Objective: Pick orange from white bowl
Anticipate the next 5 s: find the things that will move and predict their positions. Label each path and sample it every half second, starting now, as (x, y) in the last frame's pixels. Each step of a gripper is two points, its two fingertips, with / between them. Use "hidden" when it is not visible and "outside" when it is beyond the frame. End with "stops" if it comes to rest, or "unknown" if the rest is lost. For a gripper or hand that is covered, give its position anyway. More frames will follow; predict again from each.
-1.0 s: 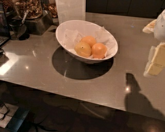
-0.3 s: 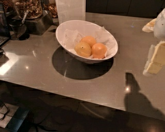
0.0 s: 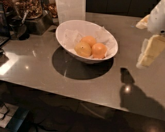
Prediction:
white gripper with yellow fingers: (137, 26)/(139, 67) (125, 24)/(128, 59) (126, 24)/(128, 59) (112, 33)/(114, 59) (106, 36)/(108, 59) (104, 36)/(106, 57) (102, 36)/(104, 56) (101, 37)/(102, 55) (100, 39)/(101, 55) (98, 40)/(99, 55) (97, 42)/(98, 56)

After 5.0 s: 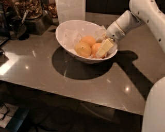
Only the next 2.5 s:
bright orange: (99, 51) (99, 50) (100, 50) (100, 46) (102, 43) (104, 41)
yellowish orange: (83, 50) (83, 50) (84, 50) (85, 50) (89, 51) (89, 51)
white paper liner: (89, 43) (89, 43) (90, 43) (91, 43) (94, 43) (94, 43)
white gripper with yellow fingers: (97, 42)/(98, 56) (99, 42)/(98, 56) (100, 42)/(98, 56) (101, 38)/(99, 53) (101, 34)/(100, 51) (102, 32)/(103, 51)

